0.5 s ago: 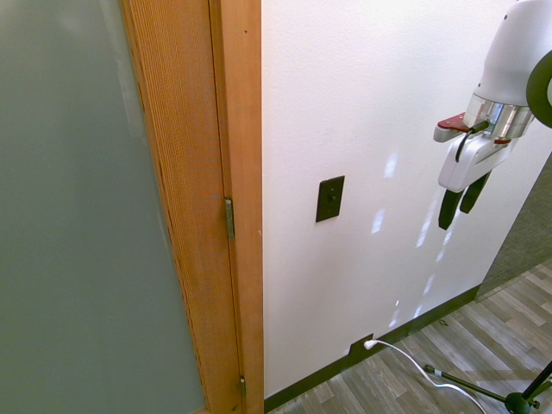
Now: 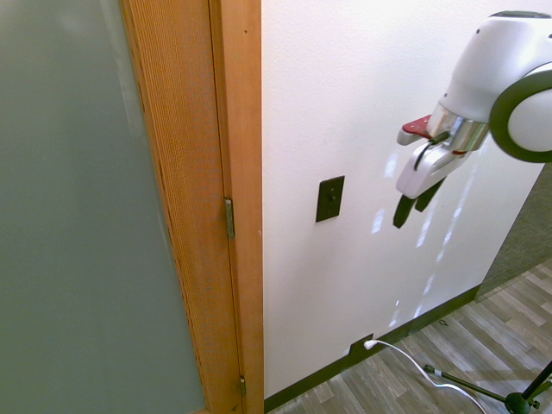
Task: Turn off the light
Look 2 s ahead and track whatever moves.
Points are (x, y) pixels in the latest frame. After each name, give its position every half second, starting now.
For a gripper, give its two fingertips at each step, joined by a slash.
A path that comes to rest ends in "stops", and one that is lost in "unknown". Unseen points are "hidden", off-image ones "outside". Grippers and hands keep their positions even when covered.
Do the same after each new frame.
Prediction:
robot gripper: (397, 227)/(418, 210) (336, 214)/(363, 202) (327, 208)/(349, 200) (329, 205)/(337, 202) (329, 207)/(335, 205)

